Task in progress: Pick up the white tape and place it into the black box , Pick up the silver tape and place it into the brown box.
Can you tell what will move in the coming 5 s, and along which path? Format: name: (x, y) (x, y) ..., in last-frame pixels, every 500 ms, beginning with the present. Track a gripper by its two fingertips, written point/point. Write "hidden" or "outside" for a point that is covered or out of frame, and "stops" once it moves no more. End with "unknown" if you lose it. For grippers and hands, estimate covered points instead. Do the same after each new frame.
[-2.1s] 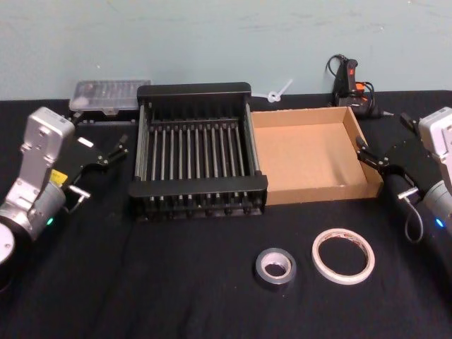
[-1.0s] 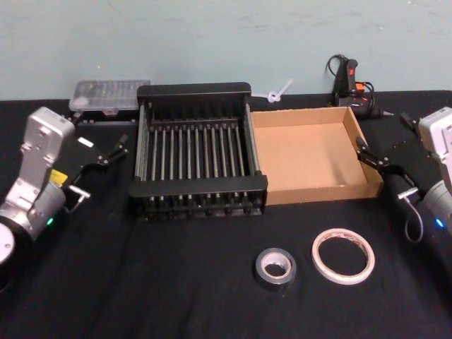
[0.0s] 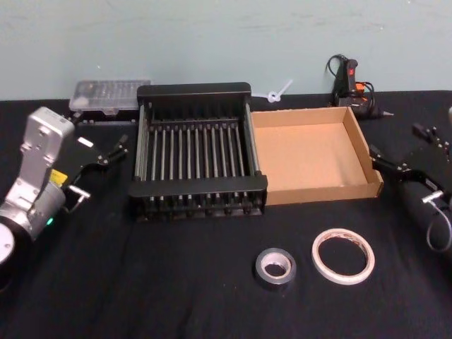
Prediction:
white tape roll: (343, 256) (343, 256) (343, 256) (343, 256) (343, 256) (343, 256) (343, 256) (343, 256) (343, 256) (345, 256) (343, 239)
robot's right gripper: (371, 146)/(412, 127) (363, 185)/(399, 163) (353, 218)/(386, 195) (348, 236)/(379, 212) (346, 244)/(376, 220) (345, 246)/(374, 222) (344, 247)/(373, 223) (344, 247)/(374, 223) (348, 243)/(369, 225) (357, 237)/(363, 232) (359, 236)/(363, 233)

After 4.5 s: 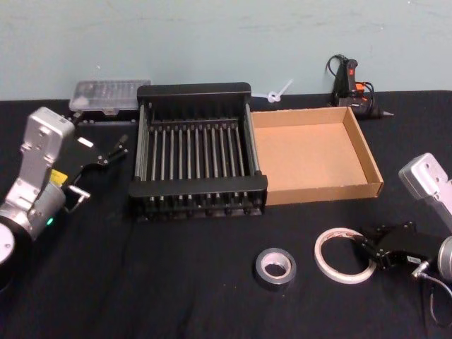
white tape roll: (345, 256) (343, 239) (342, 223) (340, 206) (315, 171) (280, 152) (248, 140) (230, 139) (227, 145) (225, 161) (223, 177)
robot's right gripper: (357, 237)/(363, 232) (359, 236)/(363, 233) (361, 224)/(364, 221) (353, 186)/(357, 184) (329, 152)/(333, 149) (293, 129)/(296, 126) (258, 122)/(261, 119) (239, 119)/(242, 116) (240, 119)/(244, 117) (234, 123)/(247, 112) (228, 129)/(253, 107)

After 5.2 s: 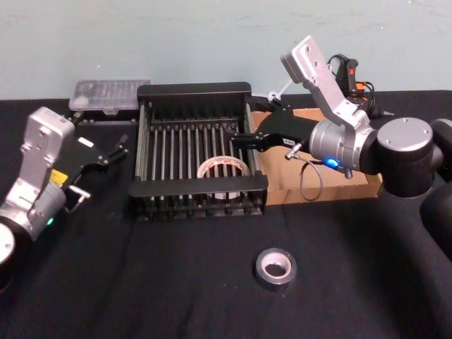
silver tape roll: (275, 269) (275, 269) (275, 269) (275, 269) (275, 269) (275, 269) (275, 269) (275, 269) (275, 269) (279, 266) (282, 263)
robot's right gripper: (227, 130)/(256, 106) (245, 126)/(275, 102) (277, 169)/(306, 143) (286, 227)/(310, 196) (280, 253)/(301, 221) (275, 259)/(296, 227) (273, 264)/(293, 231) (272, 265)/(292, 233) (274, 262)/(291, 235) (279, 254)/(287, 241) (282, 251)/(286, 245)

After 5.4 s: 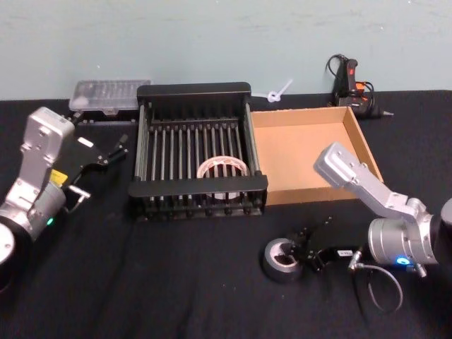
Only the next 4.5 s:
silver tape roll: (283, 260) (294, 218) (308, 177) (317, 162) (318, 160) (318, 166) (318, 171) stops
robot's right gripper: (283, 247)/(287, 241) (294, 205)/(298, 200) (313, 163)/(318, 159) (322, 150)/(328, 147) (322, 149)/(328, 145) (315, 152)/(331, 142) (308, 157)/(339, 138) (312, 137)/(347, 117) (318, 124)/(358, 104) (320, 135)/(360, 115)

